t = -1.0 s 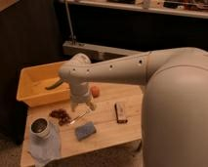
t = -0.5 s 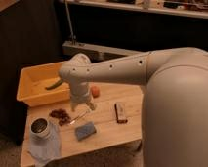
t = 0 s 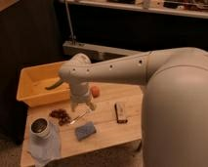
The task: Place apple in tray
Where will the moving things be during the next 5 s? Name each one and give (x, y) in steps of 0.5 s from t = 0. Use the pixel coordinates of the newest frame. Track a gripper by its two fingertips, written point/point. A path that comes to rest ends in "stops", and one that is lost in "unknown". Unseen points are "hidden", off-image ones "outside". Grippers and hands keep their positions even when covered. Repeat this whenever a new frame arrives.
robot's right gripper: (73, 111)/(93, 109) (73, 111)/(93, 109) (73, 111)/(93, 109) (86, 103)/(104, 107) (101, 91)/(116, 96) (111, 78)/(124, 85) (113, 77)/(126, 83) (113, 78)/(127, 85) (106, 77)/(119, 83) (92, 75)/(106, 79) (87, 81)/(101, 85)

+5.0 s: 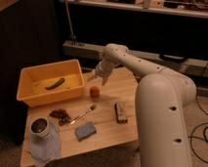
red apple: (95, 92) (95, 92) (95, 92) (95, 92) (94, 92) (94, 92) (93, 92) (96, 92) (101, 88) (101, 78) (92, 66)
robot's right gripper: (87, 81)/(101, 85) (84, 85)/(99, 88) (85, 88)/(100, 91) (86, 88)/(100, 91) (87, 89)/(101, 91) (84, 91)/(98, 93) (85, 93)/(97, 95) (92, 94)/(96, 95) (100, 94)/(103, 94) (101, 83)/(105, 84) (91, 71)/(95, 72)

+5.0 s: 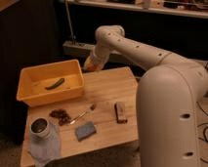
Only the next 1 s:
red apple: (92, 66) (73, 59) (69, 62)
robot's right gripper: (91, 71)/(95, 72) (70, 65)/(79, 65) (60, 69)/(78, 67)

